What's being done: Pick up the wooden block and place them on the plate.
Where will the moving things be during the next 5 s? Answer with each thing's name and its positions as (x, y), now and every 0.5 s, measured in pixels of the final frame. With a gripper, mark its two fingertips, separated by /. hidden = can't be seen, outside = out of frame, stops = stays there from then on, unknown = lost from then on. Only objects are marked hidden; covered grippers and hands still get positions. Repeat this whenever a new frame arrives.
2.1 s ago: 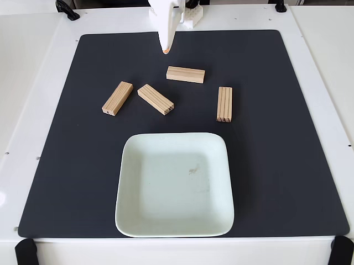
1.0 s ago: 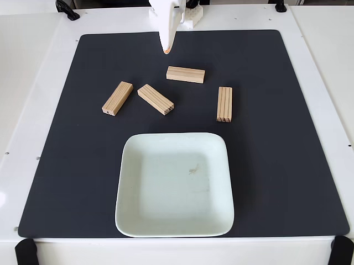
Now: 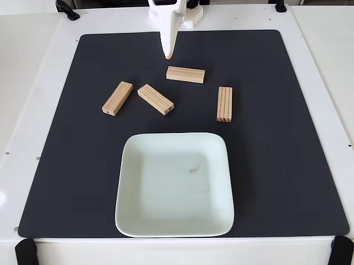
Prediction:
gripper: (168, 59)/(168, 59) (168, 59)/(168, 59) (167, 48)/(167, 48) (165, 40)/(165, 40) (165, 44)/(165, 44) (170, 44)/(170, 44) (147, 46)/(147, 46) (153, 53)/(153, 53) (177, 79)/(177, 79) (209, 92)/(209, 93) (226, 95)/(241, 97)

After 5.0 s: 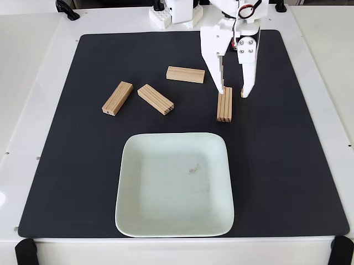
wooden block with dark grain: (225, 104) (225, 104) (225, 104) (225, 104) (225, 104) (224, 104) (223, 105) (222, 105) (216, 107) stops
gripper: (226, 95)/(241, 97) (224, 86)/(242, 86) (213, 87)/(246, 87) (206, 93)/(241, 95) (207, 96)/(240, 98) (208, 102)/(235, 104) (209, 107)/(223, 109) (209, 107)/(223, 109) (212, 96)/(227, 97) (209, 95)/(240, 98) (204, 103)/(235, 108)

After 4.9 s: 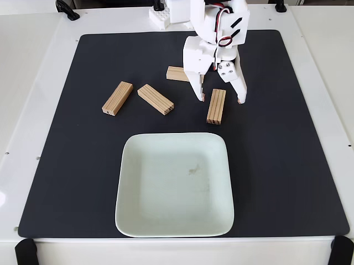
wooden block with dark grain: (216, 107) (216, 107) (217, 107) (214, 99) (206, 78) (197, 57) (186, 53) (170, 74) (161, 114) (163, 149) (163, 151)
gripper: (205, 102)/(236, 106) (204, 105)/(233, 110) (206, 108)/(216, 110) (206, 108)/(216, 110) (205, 108)/(213, 110) (200, 83)/(209, 84) (178, 16)/(186, 12) (163, 42)/(166, 41) (163, 111)/(165, 115) (166, 145)/(166, 150) (166, 147)/(167, 154)

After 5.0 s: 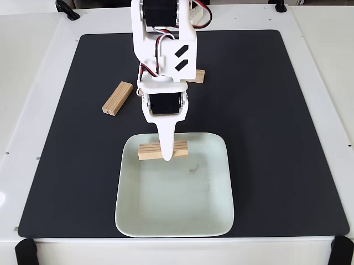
wooden block with dark grain: (163, 151) (165, 157) (166, 163) stops
gripper: (166, 147)/(167, 154) (167, 147)/(167, 157) (162, 120)/(162, 120) (164, 57)/(164, 57) (167, 41)/(167, 41) (178, 44)/(178, 44) (187, 57)/(187, 57) (186, 62)/(186, 69) (185, 68)/(186, 76) (187, 67)/(189, 83) (186, 70)/(187, 85)

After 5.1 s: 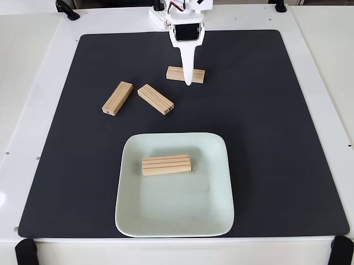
wooden block with light grain: (186, 75) (186, 75) (186, 74) (186, 74) (186, 74) (180, 66) (177, 41) (177, 77) (172, 114) (162, 135) (160, 146)
gripper: (186, 70)/(187, 85) (185, 72)/(186, 88) (184, 75)/(183, 87) (183, 75)/(182, 81) (183, 75)/(183, 79) (178, 69)/(177, 74) (175, 39)/(173, 41) (175, 71)/(174, 75) (170, 107)/(168, 112) (163, 135)/(161, 140) (160, 142)/(159, 148)

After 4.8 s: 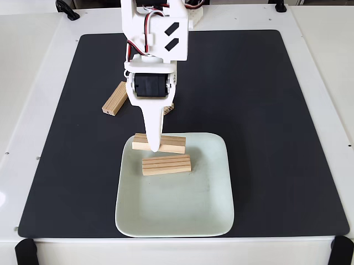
wooden block with light grain: (159, 144) (162, 151) (164, 168) (165, 186) (165, 189) stops
gripper: (158, 139)/(156, 144) (160, 147)/(159, 152) (160, 153)/(158, 160) (160, 152)/(158, 161) (162, 113)/(162, 113) (163, 65)/(163, 65) (157, 43)/(157, 43) (118, 64)/(117, 64) (136, 68)/(135, 68) (142, 48)/(142, 48) (160, 50)/(140, 56)

